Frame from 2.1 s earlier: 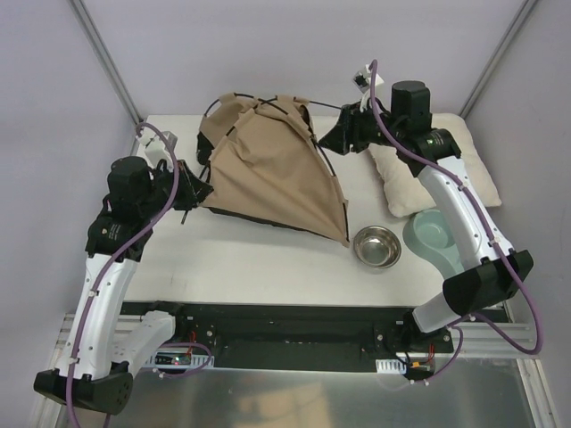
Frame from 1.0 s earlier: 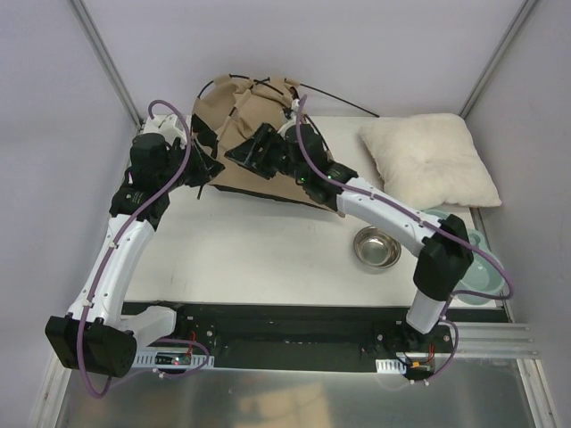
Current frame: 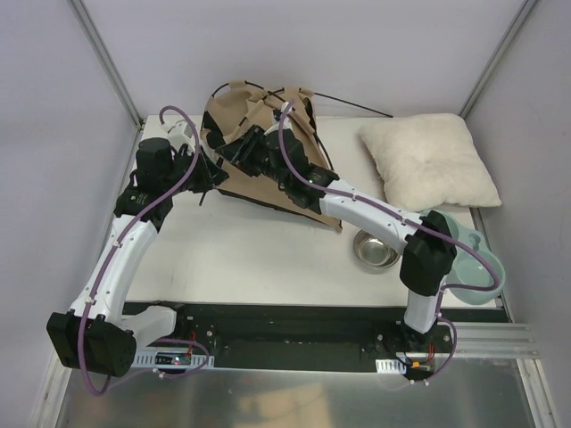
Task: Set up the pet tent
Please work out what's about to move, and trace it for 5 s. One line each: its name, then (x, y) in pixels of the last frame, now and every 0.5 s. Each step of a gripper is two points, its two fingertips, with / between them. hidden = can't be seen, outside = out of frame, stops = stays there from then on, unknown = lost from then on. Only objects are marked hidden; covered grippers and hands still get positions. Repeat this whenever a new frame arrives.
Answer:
tan fabric pet tent: (268, 152) (269, 152) (276, 155) (289, 152) (296, 152) (299, 154) (301, 154) (306, 156) (314, 160) (314, 162) (306, 158)
stainless steel bowl: (377, 247) (377, 247) (377, 247) (377, 247) (379, 251) (379, 253) (380, 254) (383, 257) (387, 260) stops
robot's left gripper: (226, 173)/(228, 172) (227, 173)/(229, 173) (229, 176)/(232, 175) (223, 188)/(239, 190) (241, 201)/(242, 201) (238, 195)/(239, 195) (217, 189)/(236, 189) (211, 185)/(229, 183) (209, 179)/(228, 180) (197, 171)/(218, 170) (223, 190)/(238, 194)
robot's right gripper: (217, 150)/(224, 155) (217, 151)/(223, 155) (218, 155)/(218, 155) (239, 158)/(239, 159) (240, 159)/(240, 159) (226, 183)/(230, 185) (228, 185)/(228, 185) (230, 180)/(230, 180) (233, 180)/(233, 180) (231, 190)/(231, 190) (225, 184)/(225, 184)

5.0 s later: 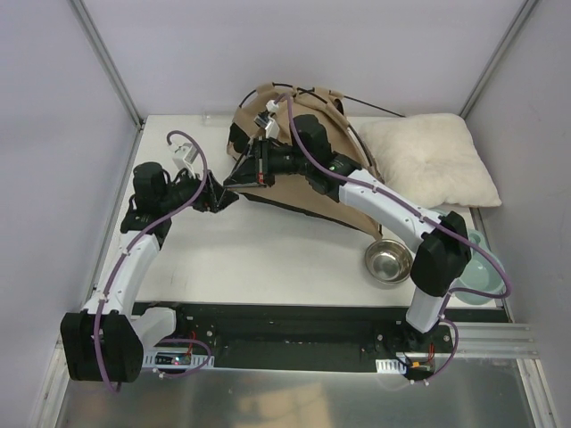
tan fabric pet tent: (306, 158) (308, 155) (308, 152) (308, 151) (308, 151) (308, 151) (310, 155) (314, 158) (318, 161) stops
robot's left gripper: (223, 189)/(237, 193) (228, 181)/(240, 187) (231, 183)/(243, 195) (230, 183)/(244, 195) (234, 176)/(243, 184) (240, 180)/(240, 180) (238, 185)/(239, 185) (234, 188)/(235, 188) stops
robot's right gripper: (225, 185)/(225, 185) (225, 181)/(225, 181) (228, 176)/(228, 176) (228, 174)/(228, 174) (227, 172)/(227, 172) (227, 172)/(227, 172) (237, 171)/(237, 171) (247, 161)/(247, 161) (249, 165)/(249, 165) stops

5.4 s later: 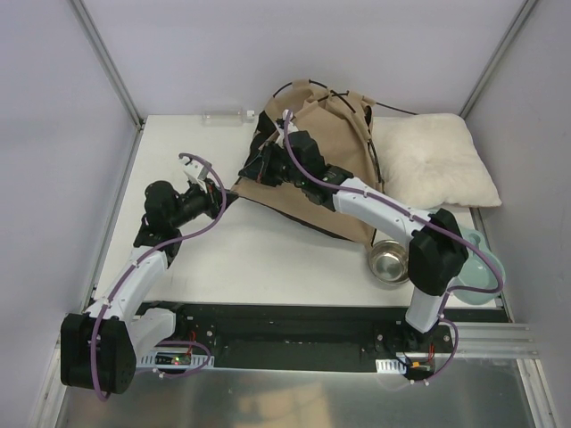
tan fabric pet tent: (319, 163) (315, 164) (305, 168) (302, 170) (302, 170) (302, 170) (296, 167) (282, 163) (270, 163) (258, 163) (253, 163)
clear plastic bottle: (227, 117) (227, 117) (227, 117) (227, 117) (227, 117) (227, 117) (229, 118) (225, 120) (216, 121) (208, 121) (205, 122)
robot's left gripper: (237, 191)/(237, 192) (235, 193)/(239, 195) (207, 174)/(227, 181) (181, 161)/(212, 163) (188, 163)/(219, 166) (191, 165)/(221, 168) (189, 164)/(220, 167) (204, 168)/(231, 174) (215, 182)/(238, 185) (241, 175)/(262, 176) (256, 165)/(278, 166)
robot's right gripper: (241, 174)/(241, 174) (240, 180)/(240, 180) (229, 196)/(232, 195) (228, 196)/(247, 196) (280, 162)/(302, 164) (337, 153)/(361, 153) (340, 159)/(341, 159) (283, 161)/(284, 161) (256, 158)/(277, 159) (286, 143)/(310, 147) (310, 151)/(334, 157)

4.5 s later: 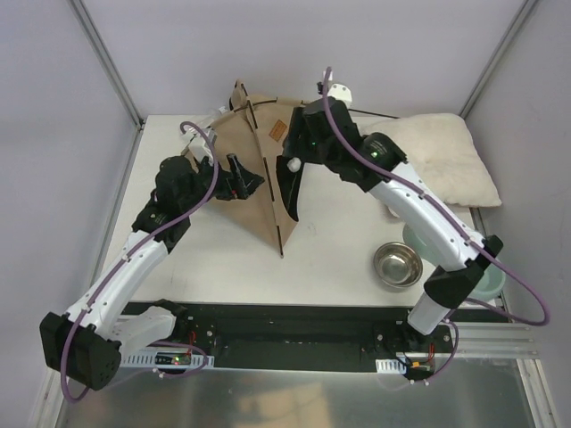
tan fabric pet tent: (258, 163) (253, 163) (243, 161) (213, 138) (206, 144) (204, 154) (199, 156) (200, 160) (199, 158) (209, 146) (253, 142)
robot's left gripper: (241, 175)/(263, 176) (256, 164)/(277, 165) (255, 160)/(256, 160) (229, 155)/(230, 155) (209, 147)/(210, 147) (203, 152)/(204, 152) (200, 153)/(201, 153) (198, 156)/(200, 157) (198, 157)/(200, 157) (197, 149)/(198, 149) (213, 135)/(215, 136)
robot's right gripper: (286, 143)/(310, 147) (311, 152)/(334, 157) (322, 147)/(346, 152) (318, 149)/(344, 141) (321, 141)/(348, 128) (326, 152)/(345, 136) (318, 164)/(330, 152) (323, 157)/(341, 140) (318, 162)/(327, 154) (320, 145)/(321, 144) (338, 156)/(340, 155)

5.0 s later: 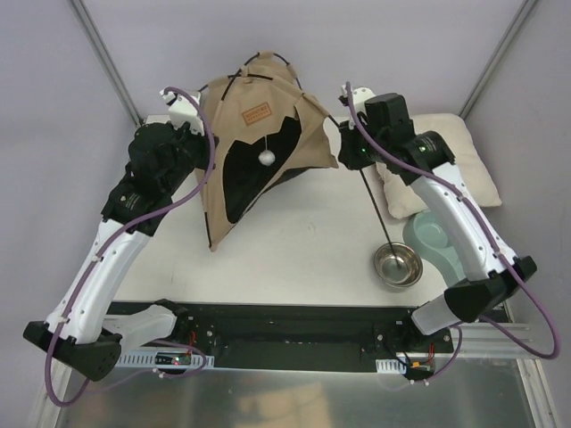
tan fabric pet tent: (256, 142) (270, 152) (273, 136) (272, 124) (266, 121) (262, 121) (260, 119) (256, 108) stops
robot's left gripper: (215, 135)/(217, 136) (226, 137)/(229, 138) (208, 120)/(234, 124) (232, 149)/(254, 155) (275, 192)/(289, 194) (286, 201)/(286, 201) (286, 195)/(286, 195) (286, 173)/(286, 173) (283, 170)/(284, 170) (253, 156)/(274, 152) (251, 154)/(271, 158)
robot's right gripper: (341, 157)/(343, 156) (332, 177)/(333, 177) (299, 174)/(301, 174) (284, 164)/(285, 165) (270, 155)/(272, 156) (264, 155)/(278, 161) (284, 176)/(306, 181) (280, 212)/(293, 210) (276, 205)/(276, 205) stops

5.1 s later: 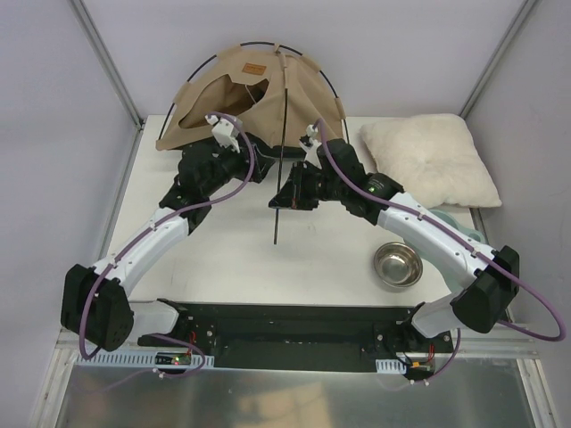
robot's left gripper: (254, 150)/(273, 157) (262, 139)/(278, 148) (268, 136)/(276, 141) (271, 138)/(276, 142) (274, 141)/(275, 142) (270, 156)/(270, 156) (263, 177)/(264, 177) (260, 178)/(261, 178) stops
robot's right gripper: (272, 204)/(272, 204) (272, 205)/(272, 205) (271, 204)/(272, 204) (271, 204)/(271, 204) (267, 197)/(267, 197) (274, 161)/(274, 161) (276, 137)/(277, 137) (275, 133)/(275, 133) stops

